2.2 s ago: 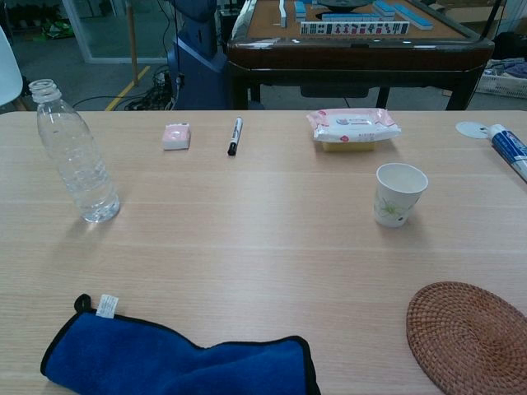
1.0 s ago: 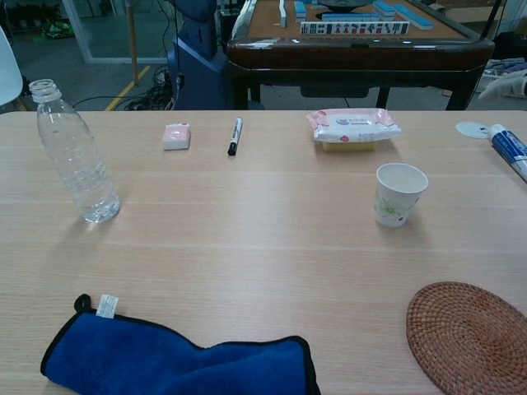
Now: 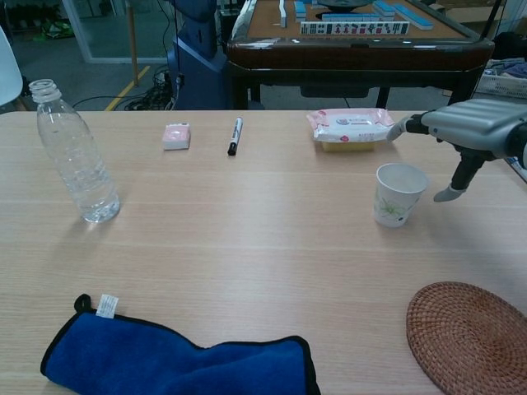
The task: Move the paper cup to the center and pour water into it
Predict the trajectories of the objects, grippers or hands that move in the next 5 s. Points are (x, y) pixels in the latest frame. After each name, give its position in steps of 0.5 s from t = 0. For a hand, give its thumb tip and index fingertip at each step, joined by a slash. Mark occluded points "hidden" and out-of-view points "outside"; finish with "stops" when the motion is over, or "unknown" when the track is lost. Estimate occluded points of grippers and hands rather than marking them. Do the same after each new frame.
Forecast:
white paper cup: (399, 195) (399, 197) (399, 199) (360, 188) (302, 186) (260, 194) (243, 197) stops
right robot hand: (435, 199)/(389, 138) (418, 209)/(380, 156) (405, 215)/(379, 176) (365, 202)/(340, 163) (307, 199)/(282, 161) (264, 207)/(239, 171) (249, 211)/(216, 170) (261, 197)/(214, 143) (344, 152)/(291, 80) (497, 117)/(462, 39) outside

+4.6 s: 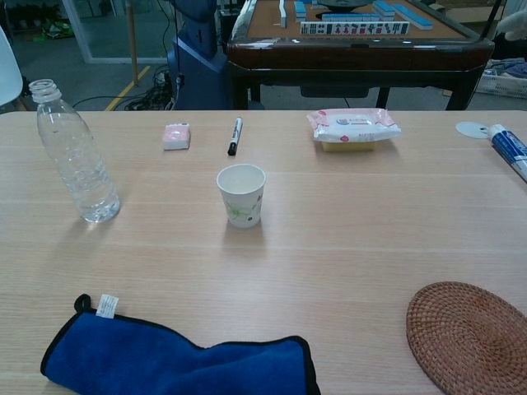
clear plastic water bottle: (77, 154) (77, 154) (77, 154) (77, 154) (79, 153) (84, 153) (87, 153) (90, 153) (93, 152) (99, 142) (125, 129)
left robot hand: outside outside outside (24, 186)/(30, 113) (66, 184)/(63, 119) (92, 181)/(82, 127) (107, 178)/(93, 137) (117, 174)/(101, 148) (124, 170)/(106, 155) (130, 165)/(112, 147) (146, 162)/(136, 134)

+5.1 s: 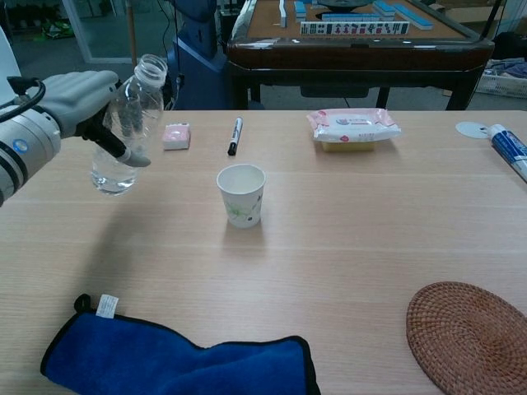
clear plastic water bottle: (130, 127) (140, 136) (144, 138) (145, 137) (141, 135) (138, 135) (137, 137) (131, 137) (128, 137) (132, 137) (136, 141)
left robot hand: (149, 162)/(141, 132) (152, 170)/(153, 132) (148, 171)/(150, 134) (142, 169)/(147, 132) (133, 168)/(142, 131) (128, 169)/(140, 132) (125, 168)/(142, 132) (121, 167)/(140, 132) (119, 165)/(140, 132) (123, 165)/(143, 132) (128, 170)/(147, 136)

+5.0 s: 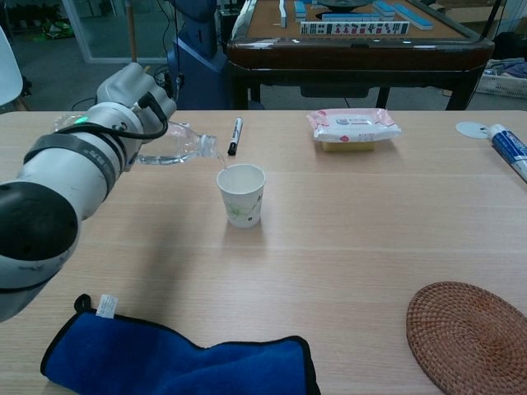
clear plastic water bottle: (136, 141) (145, 149) (150, 147) (133, 136) (103, 129) (89, 134) (89, 143) (91, 152) (93, 158) stops
left robot hand: (128, 170)/(147, 136) (136, 180)/(152, 144) (152, 178)/(154, 142) (148, 167)/(139, 136) (130, 156)/(114, 134) (122, 156)/(102, 140) (122, 162)/(100, 148) (124, 169)/(103, 156) (124, 177)/(103, 153) (124, 184)/(97, 144) (115, 181)/(90, 132)

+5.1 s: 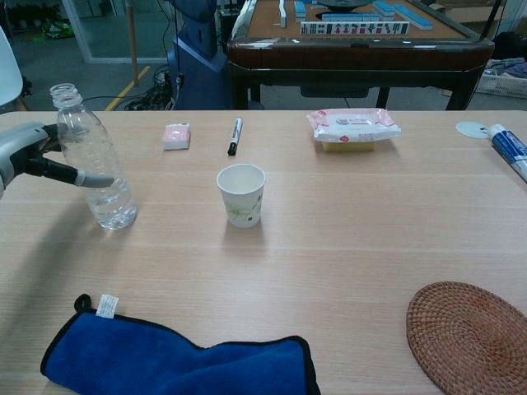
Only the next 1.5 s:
left robot hand: (113, 180)/(88, 130) (41, 177)/(37, 120) (7, 192)/(20, 141) outside

